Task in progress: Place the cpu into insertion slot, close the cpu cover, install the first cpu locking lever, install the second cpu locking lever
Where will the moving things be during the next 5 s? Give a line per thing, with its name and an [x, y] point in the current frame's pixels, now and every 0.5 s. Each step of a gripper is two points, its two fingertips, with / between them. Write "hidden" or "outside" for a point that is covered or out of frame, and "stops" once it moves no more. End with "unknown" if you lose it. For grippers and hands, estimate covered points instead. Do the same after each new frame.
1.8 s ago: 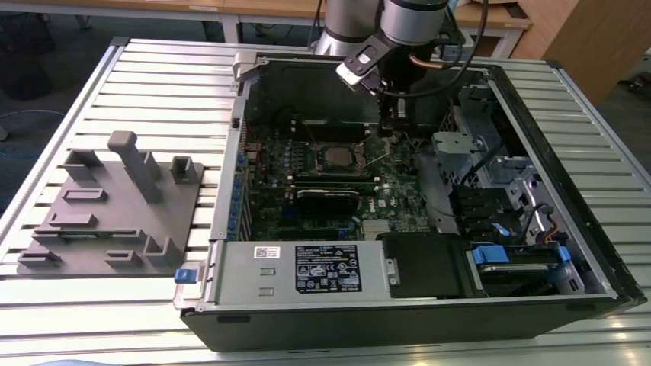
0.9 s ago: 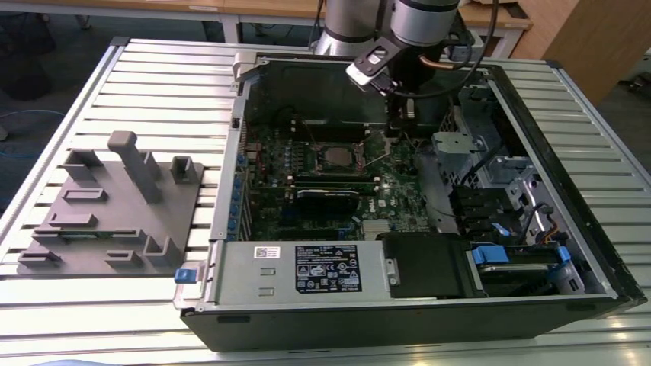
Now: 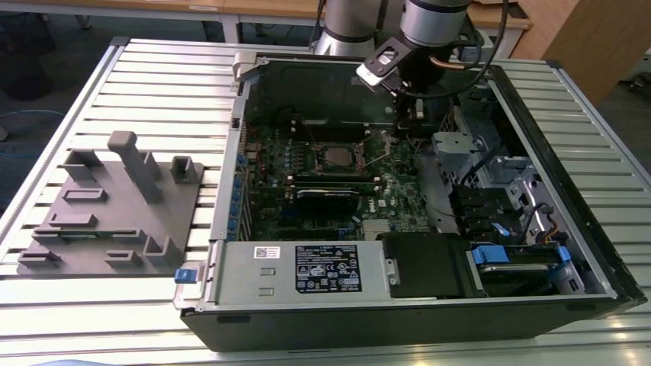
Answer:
gripper: [397, 138]/[397, 138] [398, 138]/[398, 138] [399, 139]/[399, 138] [399, 140]/[399, 140] [399, 141]/[399, 141] [399, 143]/[399, 143] [398, 145]/[398, 144] [398, 145]/[398, 145] [396, 145]/[396, 145] [390, 145]/[390, 145] [385, 145]/[385, 145]

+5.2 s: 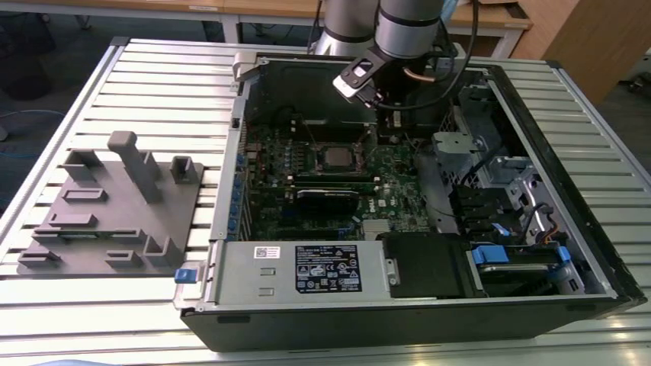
metal cpu cover: [365, 144] [362, 144] [360, 143] [358, 143] [357, 143] [356, 143] [355, 143] [355, 143] [351, 144] stops
gripper: [382, 145]/[382, 145] [375, 145]/[375, 145] [371, 145]/[371, 145] [367, 145]/[367, 145] [365, 145]/[365, 145] [365, 145]/[365, 145] [363, 146]/[363, 145] [362, 146]/[362, 145] [358, 147]/[358, 146] [354, 148]/[354, 148] [352, 149]/[352, 149]

